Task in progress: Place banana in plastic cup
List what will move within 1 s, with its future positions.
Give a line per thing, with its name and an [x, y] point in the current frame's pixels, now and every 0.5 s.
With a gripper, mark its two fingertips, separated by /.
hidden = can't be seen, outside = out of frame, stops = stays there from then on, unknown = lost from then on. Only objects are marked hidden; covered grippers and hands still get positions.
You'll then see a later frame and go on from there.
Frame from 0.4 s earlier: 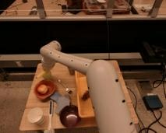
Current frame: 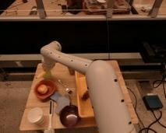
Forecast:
robot's right gripper: [50, 72]/[42, 67] [53, 74]/[40, 65] [53, 74]/[40, 64]

